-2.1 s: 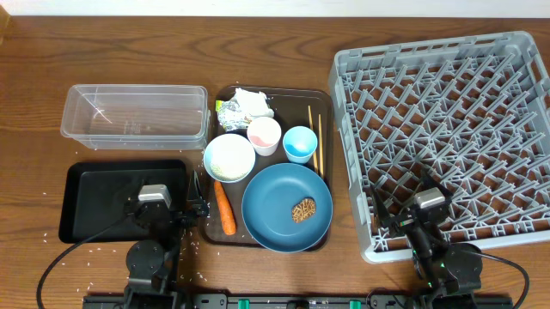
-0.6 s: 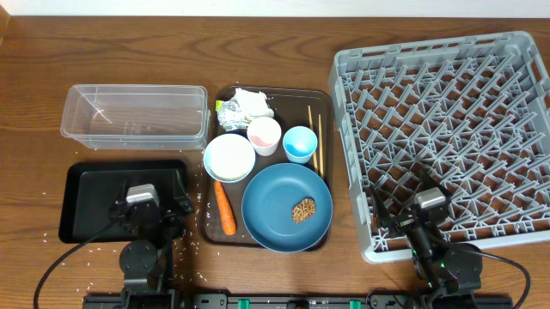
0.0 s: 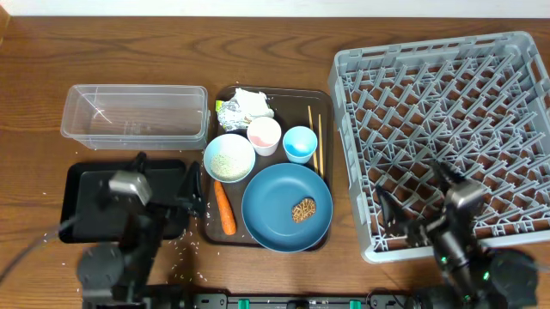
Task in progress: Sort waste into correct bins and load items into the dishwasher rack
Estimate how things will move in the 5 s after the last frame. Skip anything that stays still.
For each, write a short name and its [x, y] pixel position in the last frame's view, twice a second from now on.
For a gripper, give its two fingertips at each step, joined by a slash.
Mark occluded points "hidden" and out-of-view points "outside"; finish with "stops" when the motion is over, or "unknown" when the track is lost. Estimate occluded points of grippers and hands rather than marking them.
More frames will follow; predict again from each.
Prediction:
pink cup: [264, 136] [264, 136] [264, 136] [264, 136] [265, 136] [268, 136] [253, 112] [268, 126] [282, 140] [338, 123] [414, 115]
left gripper: [142, 153]/[196, 163] [211, 115]/[206, 151] [249, 105]/[249, 133] [245, 125]/[256, 134] [246, 131]/[258, 136] [251, 133]/[256, 135] [234, 112]/[239, 114] [245, 120]/[248, 124] [256, 128]/[257, 134] [257, 119]/[257, 125] [254, 109]/[254, 114]
right gripper: [377, 186]/[434, 161] [362, 131]/[378, 167] [355, 132]/[372, 165] [354, 136]/[371, 168] [354, 136]/[371, 167] [354, 136]/[371, 167] [350, 128]/[368, 160] [331, 127]/[334, 165] [313, 126]/[301, 171] [351, 118]/[339, 150] [418, 119]/[407, 137]

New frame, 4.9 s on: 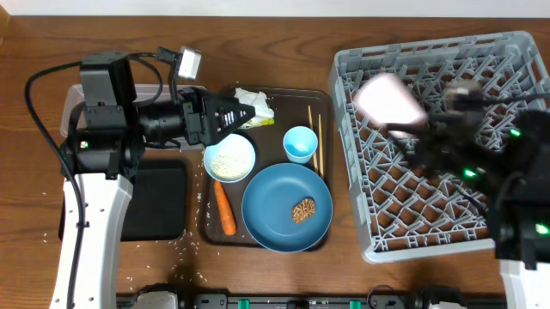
pink cup: [391, 103] [499, 161] [486, 188] [479, 195] [479, 195] [479, 195] [479, 195] [479, 195] hidden hidden hidden
light blue cup: [300, 144] [300, 144] [300, 144] [300, 144] [299, 145] [293, 142] [285, 124] [277, 125] [278, 138] [277, 139] [293, 140]
left gripper: [254, 109]/[254, 114] [251, 108]/[251, 113] [251, 111]/[252, 117] [260, 122]/[268, 131] [278, 139]/[290, 141] [280, 141]/[286, 143] [272, 122]/[277, 125] [260, 118]/[260, 125] [256, 130]/[256, 137] [256, 131]/[256, 138] [256, 126]/[256, 134]
right gripper: [394, 110]/[385, 129] [506, 152]/[486, 168] [495, 163]/[483, 177] [473, 136]/[486, 155] [446, 125]/[462, 153] [444, 126]/[460, 154] [421, 129]/[440, 159] [342, 130]/[362, 166] [305, 118]/[288, 171] [297, 119]/[278, 169] [314, 126]/[294, 167]

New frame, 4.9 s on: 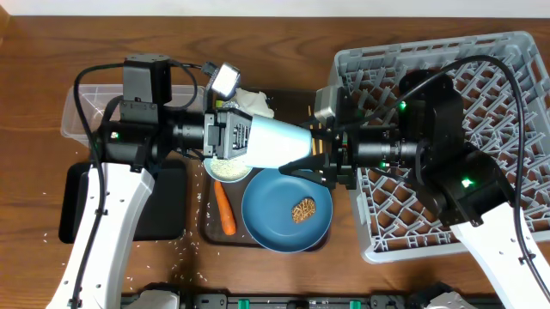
light blue cup: [276, 142] [363, 134] [439, 160] [444, 185] [439, 193] [436, 198] stops
left gripper: [256, 131]/[256, 140] [253, 105]/[253, 110] [254, 104]/[254, 109] [254, 104]/[254, 109] [254, 102]/[254, 107] [247, 99]/[247, 111] [232, 93]/[232, 124] [238, 100]/[252, 117] [247, 107]/[258, 112] [242, 102]/[248, 105] [186, 109]/[193, 111]
right gripper: [298, 124]/[278, 169] [375, 131]/[357, 157] [447, 154]/[431, 173] [448, 167]/[433, 185] [441, 147]/[429, 170] [420, 129]/[418, 157] [377, 114]/[394, 148] [375, 116]/[391, 147] stops

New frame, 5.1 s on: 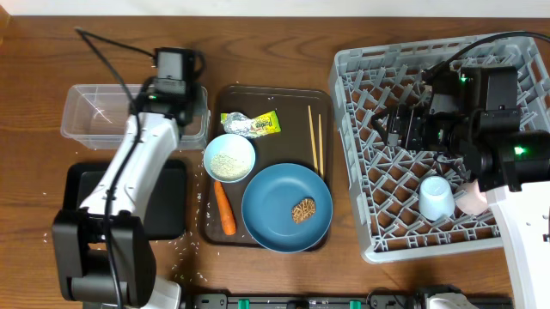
yellow-green foil wrapper: [251, 124] hidden hidden [246, 121] hidden [254, 120] [245, 114] [237, 111] [240, 109] stops
left gripper: [173, 111]/[180, 112] [214, 116]/[231, 122] [249, 122]/[273, 132] [256, 124]/[261, 127] [255, 117]/[260, 119] [254, 112]/[259, 115] [242, 105]/[248, 107] [184, 100]/[189, 102] [180, 100]/[197, 104] [223, 106]/[246, 113] [233, 109]/[249, 115]

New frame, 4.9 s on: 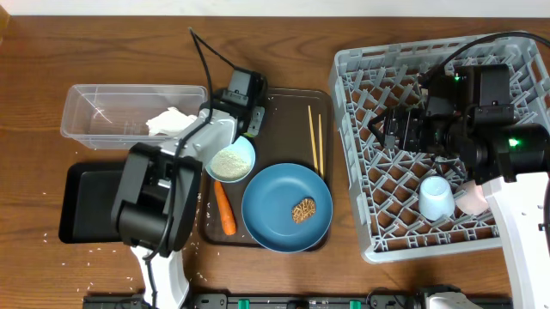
yellow-green foil wrapper: [243, 110] hidden [168, 114] [170, 123] stops
carrot: [224, 208] [224, 208] [224, 208] [224, 208] [224, 208] [224, 208] [223, 208] [222, 208] [206, 208] [187, 205] [167, 186]
left gripper: [234, 110]/[252, 117] [230, 106]/[235, 108] [166, 108]/[172, 111] [159, 107]/[179, 117] [166, 151]/[191, 145] [197, 196]/[222, 194] [209, 206]/[229, 206] [215, 208]/[229, 208] [200, 209]/[213, 209] [181, 205]/[192, 206] [165, 183]/[169, 192]

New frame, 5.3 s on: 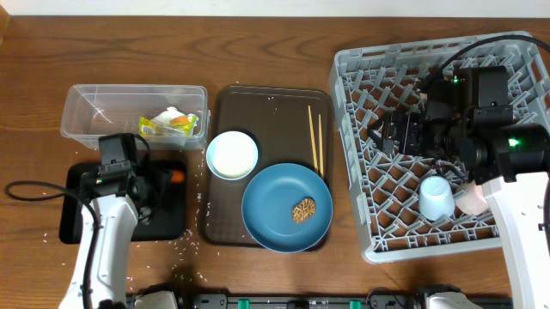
blue plate: [287, 208] [287, 208] [287, 208] [287, 208] [283, 209] [280, 211] [276, 213] [167, 191] [97, 197] [82, 190] [94, 189]
brown mushroom: [303, 210] [303, 210] [303, 210] [303, 210] [302, 214] [300, 217] [299, 221] [193, 196] [125, 202] [153, 197] [168, 192]
left gripper: [156, 170]/[155, 183] [198, 148]/[206, 174] [224, 175]/[233, 191] [242, 203]/[253, 206] [239, 203]/[250, 205] [236, 202]/[247, 205] [234, 202]/[243, 204] [137, 184]/[145, 187] [84, 173]/[91, 178] [79, 163]/[86, 168] [86, 164]/[93, 168]

